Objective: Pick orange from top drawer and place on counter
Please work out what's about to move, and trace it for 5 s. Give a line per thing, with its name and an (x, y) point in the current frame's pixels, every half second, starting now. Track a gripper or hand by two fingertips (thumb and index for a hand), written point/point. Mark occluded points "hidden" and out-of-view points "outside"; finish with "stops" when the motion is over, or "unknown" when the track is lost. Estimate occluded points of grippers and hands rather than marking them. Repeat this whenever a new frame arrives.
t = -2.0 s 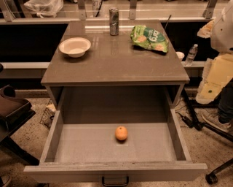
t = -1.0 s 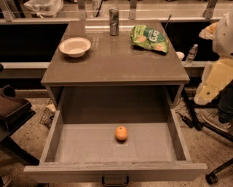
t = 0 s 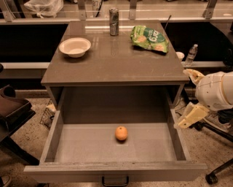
robot gripper: (184, 71)/(175, 127) (178, 76)/(169, 129) (165, 84)/(156, 134) (155, 89)/(147, 137) (146, 93)/(137, 140) (138, 98)/(129, 142) (133, 101)/(125, 144) (130, 104)/(123, 146) (125, 109)/(120, 150) (117, 120)/(114, 144) (112, 128)/(111, 140)

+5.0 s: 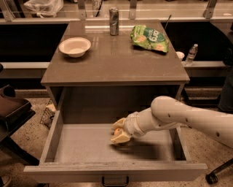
orange: (120, 134) (120, 134) (119, 135) (125, 126) (131, 101) (133, 74) (131, 50) (130, 51) (125, 55) (120, 59) (119, 60)
robot gripper: (112, 128)/(111, 140) (111, 128)/(110, 140) (111, 129)/(110, 141) (114, 120)/(114, 132) (119, 94)/(119, 105) (122, 65)/(121, 75) (122, 40)/(119, 49) (120, 42)/(118, 51) (116, 46)/(113, 54) (113, 50)/(110, 57) (112, 51)/(109, 58)

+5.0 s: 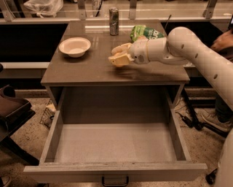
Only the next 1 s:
robot gripper: (112, 51)/(109, 58) (113, 49)/(107, 62) (119, 41)/(107, 72)
human hand: (214, 44)/(211, 49) (189, 109)/(194, 114) outside

